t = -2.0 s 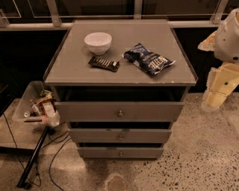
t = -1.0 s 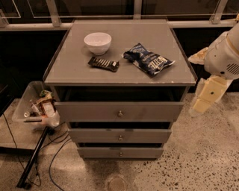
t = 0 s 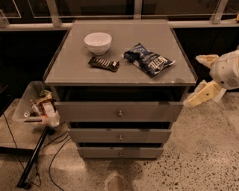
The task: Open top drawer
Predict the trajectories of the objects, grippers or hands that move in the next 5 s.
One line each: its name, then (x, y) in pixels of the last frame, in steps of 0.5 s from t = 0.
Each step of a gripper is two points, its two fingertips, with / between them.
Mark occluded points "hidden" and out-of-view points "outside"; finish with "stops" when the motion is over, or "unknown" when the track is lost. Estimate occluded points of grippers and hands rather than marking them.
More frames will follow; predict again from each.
robot gripper: (196, 58)/(185, 105) (193, 62)/(183, 111) (190, 69)/(183, 119) (187, 78)/(183, 129) (184, 87)/(183, 138) (174, 89)/(174, 139) (164, 90)/(164, 140) (158, 91)/(159, 139) (153, 92)/(154, 137) (148, 92)/(149, 134) (146, 93)/(146, 133)

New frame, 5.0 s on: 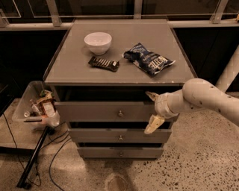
robot gripper: (146, 93)/(146, 133) (146, 93)/(145, 132) (147, 93)/(145, 129) (147, 94)/(144, 126) (146, 97)/(144, 121) (145, 100)/(143, 116) (145, 102)/(143, 115) (145, 104)/(144, 117) stops

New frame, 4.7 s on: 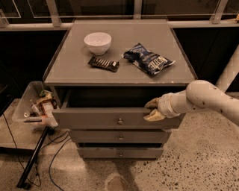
gray top drawer: (119, 108) (119, 108) (119, 109) (119, 110) (119, 110) (119, 110) (119, 111) (119, 113) (119, 114) stops
robot gripper: (145, 106)/(144, 118) (145, 105)/(144, 117) (146, 106)/(145, 118) (147, 108)/(146, 120) (148, 108)/(147, 121) (148, 109)/(147, 121) (150, 109)/(149, 126) (154, 112)/(153, 129) (156, 116)/(155, 127) (155, 118)/(155, 128) (155, 119)/(154, 128)

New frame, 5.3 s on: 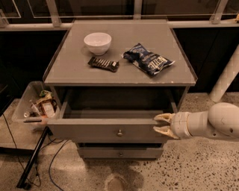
gray top drawer: (119, 115) (119, 115) (119, 115) (119, 116) (119, 117) (119, 119) (119, 121) stops
robot gripper: (154, 118)/(153, 128) (155, 113)/(153, 142) (156, 109)/(153, 155) (154, 114)/(152, 145) (152, 120)/(151, 135) (153, 124)/(152, 138) (153, 128)/(152, 142) (154, 128)/(153, 143) (154, 128)/(153, 144) (155, 127)/(153, 144) (155, 129)/(154, 146)

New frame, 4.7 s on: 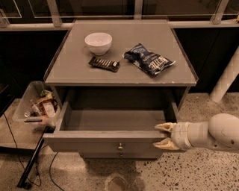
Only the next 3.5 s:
gray top drawer: (119, 122) (119, 123) (119, 124) stops
robot gripper: (155, 127)/(153, 144) (156, 131)/(154, 147) (156, 135)/(155, 150) (158, 137)/(156, 152) (159, 138)/(156, 155) (159, 138)/(156, 154) (159, 138)/(156, 154) (158, 135)/(156, 154)

